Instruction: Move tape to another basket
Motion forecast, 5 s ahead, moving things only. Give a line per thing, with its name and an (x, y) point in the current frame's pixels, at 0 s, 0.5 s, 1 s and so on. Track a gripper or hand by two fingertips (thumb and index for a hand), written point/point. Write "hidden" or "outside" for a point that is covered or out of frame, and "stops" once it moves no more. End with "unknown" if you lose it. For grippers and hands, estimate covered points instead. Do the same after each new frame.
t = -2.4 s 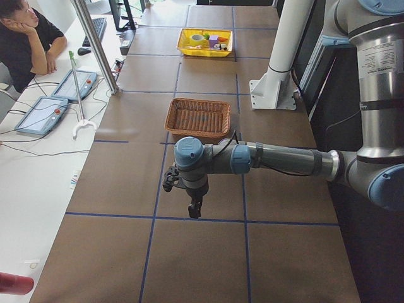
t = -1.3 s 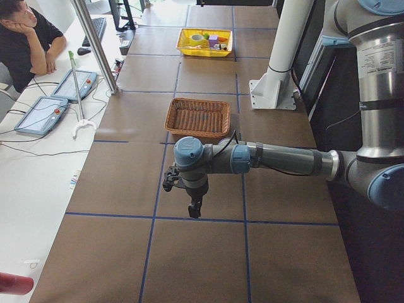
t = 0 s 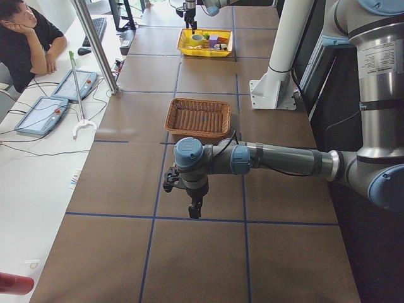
yellow tape roll: (197, 40) (197, 40) (197, 40) (197, 40) (193, 41) (185, 41) (181, 40) (186, 41) (191, 41) (196, 41) (204, 38)
human hand on the left: (14, 25)/(3, 21) (14, 25)/(3, 21) (14, 25)/(3, 21) (14, 25)/(3, 21) (14, 25)/(3, 21) (14, 25)/(3, 21) (14, 25)/(3, 21) (16, 24)/(10, 20) (18, 23)/(17, 19) stops
robot's left gripper: (199, 215)/(204, 194) (199, 215)/(205, 194) (199, 216)/(205, 194) (199, 216)/(205, 195) (198, 214)/(204, 193) (176, 196)/(185, 176) (167, 175)/(177, 157) (171, 143)/(180, 125) (180, 118)/(186, 100) (186, 100)/(191, 82) (195, 75)/(197, 56)
robot's right gripper: (192, 35)/(187, 29) (194, 39)/(189, 34) (195, 41)/(191, 37) (193, 40)/(192, 39) (191, 40)/(190, 39) (183, 40)/(182, 39) (179, 40)/(178, 39) (178, 42)/(178, 42) (185, 44)/(184, 45) (193, 47)/(193, 48) (201, 44)/(200, 46)

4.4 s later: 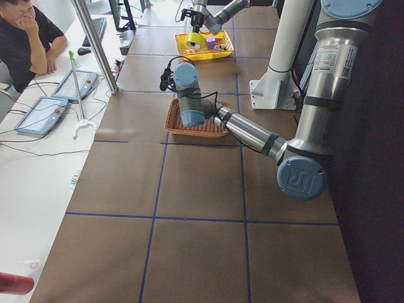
yellow tape roll: (194, 41) (202, 39) (213, 34) (224, 29) (227, 27) (228, 26) (229, 25) stops
human hand on the left: (19, 22)/(22, 18) (17, 23)/(20, 19) (15, 23)/(15, 20) (13, 24)/(11, 21) (13, 24)/(11, 21) (14, 23)/(11, 20) (15, 23)/(11, 20) (15, 23)/(12, 20) (15, 23)/(12, 20) (14, 22)/(9, 18) (13, 22)/(7, 16)
robot's left gripper: (185, 104)/(191, 85) (193, 81)/(195, 61) (208, 57)/(208, 37) (217, 39)/(216, 19) (225, 34)/(223, 15) (231, 31)/(229, 13) (231, 28)/(229, 10) (233, 26)/(230, 9) (232, 27)/(229, 10) (232, 25)/(229, 10) (230, 19)/(229, 15)
robot's right gripper: (191, 46)/(191, 47) (199, 45)/(198, 47) (208, 40)/(208, 42) (220, 38)/(219, 40) (226, 35)/(225, 38) (226, 35)/(226, 38) stops

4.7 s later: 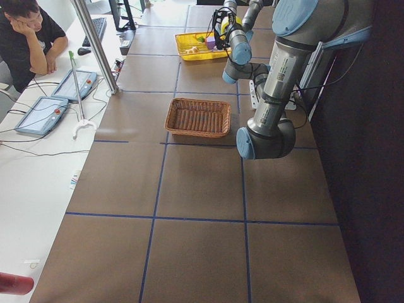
yellow tape roll: (232, 25) (232, 25) (232, 25) (229, 27) (223, 31) (213, 52) (204, 73) (199, 90) (198, 107) (196, 117) (194, 118)
human hand on the left: (13, 22)/(8, 16) (13, 22)/(7, 16) (13, 22)/(7, 16) (13, 22)/(6, 16) (13, 22)/(6, 16) (13, 22)/(6, 16) (13, 22)/(6, 16) (13, 22)/(6, 16) (13, 22)/(6, 16) (16, 22)/(10, 16) (20, 22)/(18, 15)
robot's left gripper: (231, 22)/(229, 12) (230, 20)/(229, 16) (230, 19)/(230, 15) (228, 17)/(227, 13) (220, 23)/(220, 19) (212, 45)/(212, 41) (203, 69)/(203, 65) (197, 88)/(197, 85) (197, 105)/(197, 103) (197, 112)/(198, 106) (191, 122)/(198, 111)
robot's right gripper: (229, 36)/(228, 39) (229, 35)/(228, 40) (230, 28)/(227, 43) (230, 26)/(227, 41) (217, 25)/(214, 36) (201, 14)/(201, 21) (191, 16)/(192, 20) (188, 23)/(188, 21) (196, 18)/(194, 14) (203, 6)/(199, 2) (210, 2)/outside

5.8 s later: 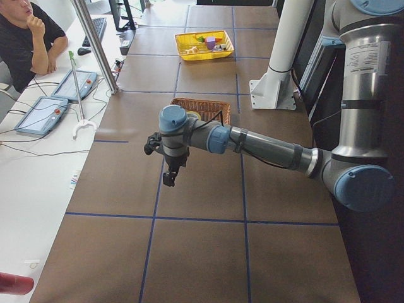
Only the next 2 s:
human hand on the left: (28, 21)/(31, 15) (24, 22)/(22, 15) (19, 22)/(14, 15) (14, 23)/(5, 15) (14, 23)/(4, 15)
robot's left gripper: (173, 187)/(184, 169) (193, 219)/(199, 197) (200, 224)/(206, 201) (203, 225)/(208, 203) (203, 225)/(208, 203)

